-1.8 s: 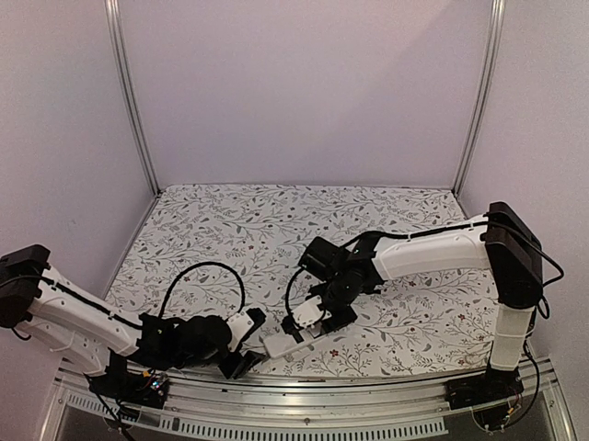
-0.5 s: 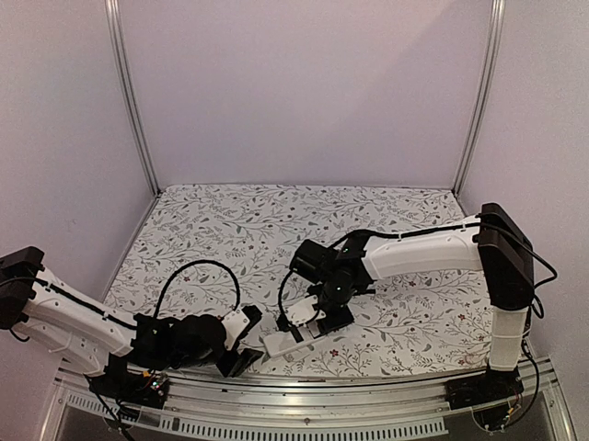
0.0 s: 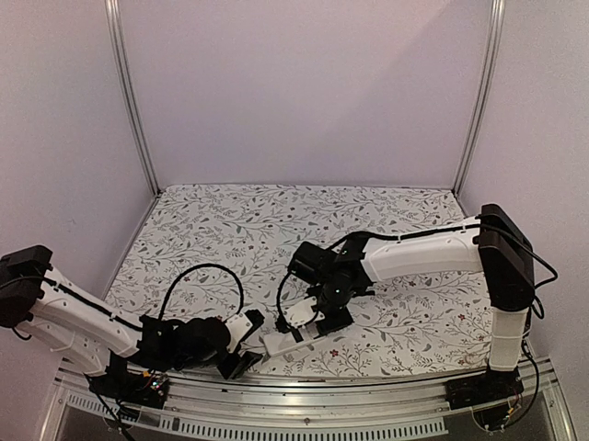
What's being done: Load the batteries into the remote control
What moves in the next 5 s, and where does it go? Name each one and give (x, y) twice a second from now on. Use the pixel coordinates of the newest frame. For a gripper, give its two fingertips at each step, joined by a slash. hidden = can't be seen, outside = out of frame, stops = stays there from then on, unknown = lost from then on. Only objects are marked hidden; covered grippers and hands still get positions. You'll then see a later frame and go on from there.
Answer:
robot's left gripper: (247, 339)/(261, 358) (247, 340)/(262, 358) (247, 340)/(261, 358) (248, 340)/(263, 359) (269, 331)/(280, 367) (285, 321)/(290, 354) (288, 324)/(293, 353) (293, 321)/(299, 348) stops
robot's right gripper: (322, 334)/(314, 318) (321, 336)/(313, 318) (319, 340)/(310, 319) (314, 345)/(303, 321) (312, 278)/(324, 262) (330, 314)/(346, 314) (324, 320)/(336, 321) (320, 323)/(333, 324) (310, 311)/(321, 310) (311, 316)/(318, 314) (310, 322)/(317, 320)

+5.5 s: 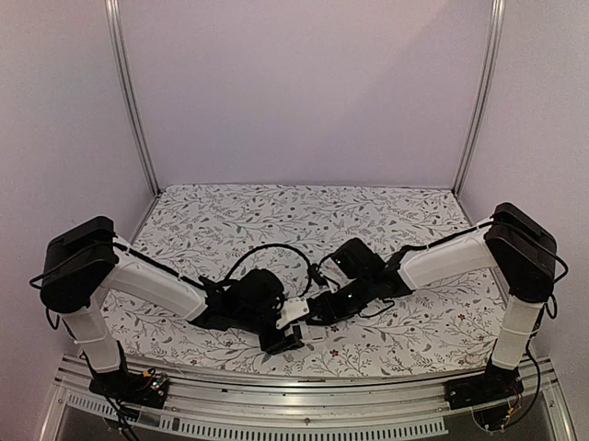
robot's right gripper: (308, 322)/(318, 319) (313, 316)/(327, 314) (323, 323)/(331, 324) (319, 326)/(324, 326) (318, 325)/(322, 325) (316, 324)/(321, 325) (313, 324)/(322, 325) (312, 327)/(324, 327) (311, 324)/(320, 323) (312, 324)/(321, 323) (315, 327)/(323, 326)

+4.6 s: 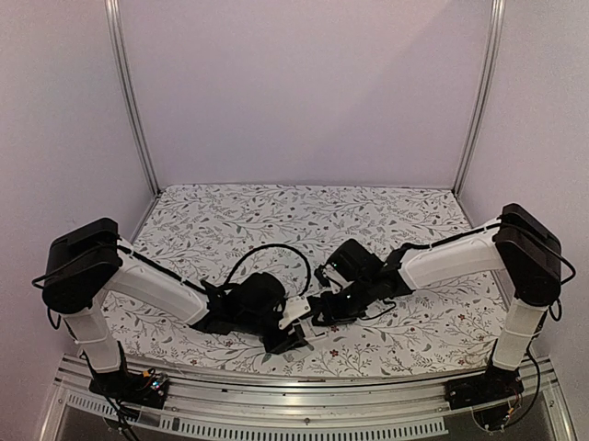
robot's left gripper: (297, 324)/(304, 342) (297, 323)/(304, 342) (297, 324)/(304, 342) (292, 327)/(298, 352) (277, 326)/(287, 353) (268, 333)/(279, 359) stops
robot's right gripper: (313, 324)/(321, 323) (316, 329)/(324, 328) (316, 324)/(328, 322) (321, 321)/(327, 305) (327, 342)/(317, 303) (324, 345)/(310, 312) (322, 342)/(313, 317) (322, 339)/(315, 321) (324, 341)/(316, 321) (323, 344)/(314, 322) (321, 335)/(311, 299)

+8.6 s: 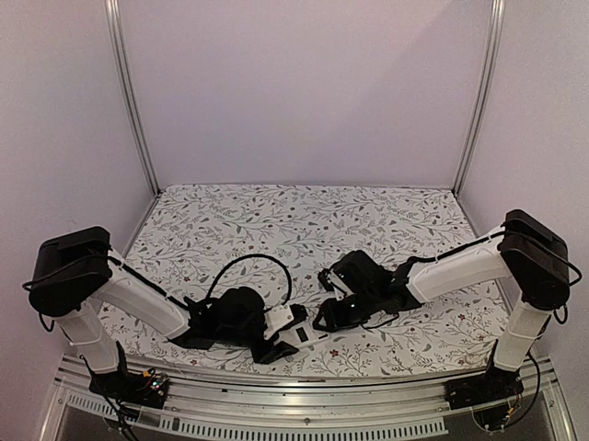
robot's right gripper: (312, 329)/(321, 328) (311, 332)/(324, 329) (311, 337)/(330, 331) (312, 337)/(334, 332) (330, 314)/(347, 303) (336, 335)/(339, 297) (340, 353)/(333, 316) (331, 350)/(324, 318) (327, 347)/(321, 320) (326, 347)/(321, 325) (327, 345)/(322, 326)

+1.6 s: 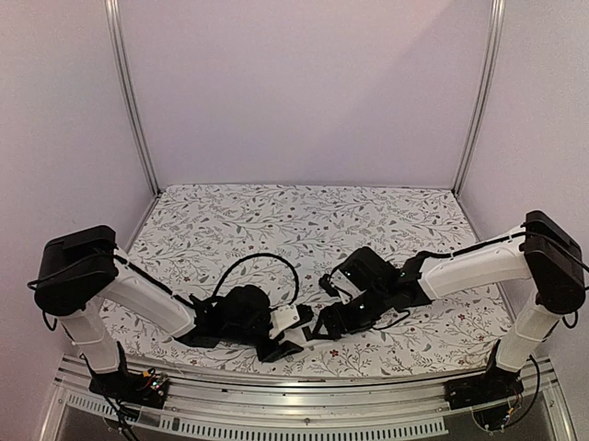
robot's right gripper: (314, 336)/(335, 331) (333, 313)/(348, 296) (337, 339)/(338, 301) (340, 355)/(332, 318) (330, 349)/(323, 318) (328, 348)/(321, 321) (326, 346)/(321, 325) (328, 345)/(323, 326) (330, 345)/(325, 326) stops

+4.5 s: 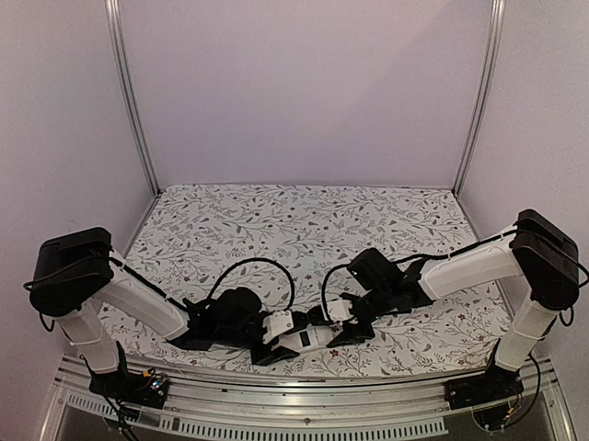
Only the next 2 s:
robot's right gripper: (330, 343)/(325, 323) (334, 346)/(327, 323) (334, 344)/(329, 326) (336, 344)/(330, 322) (331, 316)/(341, 296)

